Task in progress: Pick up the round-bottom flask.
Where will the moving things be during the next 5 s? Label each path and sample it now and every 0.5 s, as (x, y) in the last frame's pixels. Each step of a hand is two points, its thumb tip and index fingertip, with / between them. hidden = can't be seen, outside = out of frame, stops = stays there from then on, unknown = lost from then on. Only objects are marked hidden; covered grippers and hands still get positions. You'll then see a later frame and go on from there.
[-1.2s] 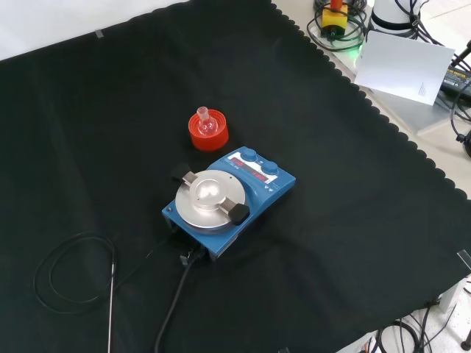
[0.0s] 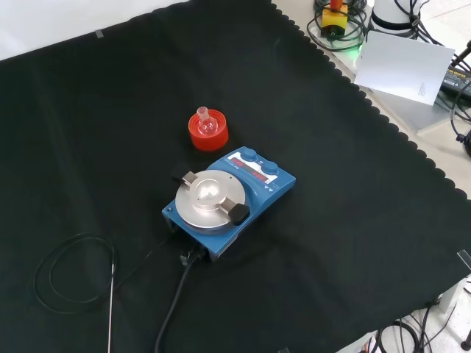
white five-fingered robot hand: outside outside (216, 38)/(172, 31) (211, 52)/(168, 45) (206, 74)/(163, 69) (208, 94)/(164, 91) (213, 105)/(167, 103) (214, 108)/(169, 108) (214, 110)/(171, 109) (214, 112)/(172, 110) (214, 115)/(173, 115)

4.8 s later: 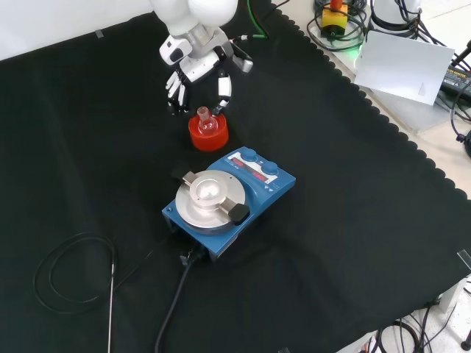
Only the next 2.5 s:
clear glass round-bottom flask: (207, 123) (207, 123) (207, 123) (204, 119) (202, 115) (199, 111)
white five-fingered robot hand: (214, 113)/(173, 113) (215, 118)/(173, 118) (213, 117)/(172, 115) (212, 113)/(171, 112) (211, 110)/(170, 108) (210, 107)/(169, 104)

